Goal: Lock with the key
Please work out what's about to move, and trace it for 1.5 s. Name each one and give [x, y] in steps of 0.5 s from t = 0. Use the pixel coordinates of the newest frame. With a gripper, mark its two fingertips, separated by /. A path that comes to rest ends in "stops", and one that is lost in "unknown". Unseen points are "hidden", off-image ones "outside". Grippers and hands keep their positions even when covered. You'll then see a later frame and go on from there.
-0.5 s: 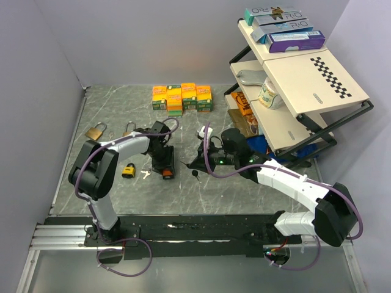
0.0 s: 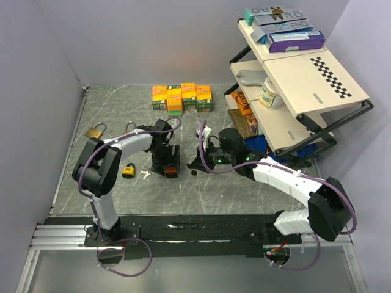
black-headed keys: [191, 169] [188, 176] stops
robot's left gripper: [164, 174]/[179, 172] [147, 149]/[164, 142] [147, 138]/[164, 133] [139, 120]/[156, 118]
robot's right gripper: [190, 165]/[190, 165] [188, 173]/[188, 173] [183, 169]/[188, 166] [180, 155]/[190, 144]

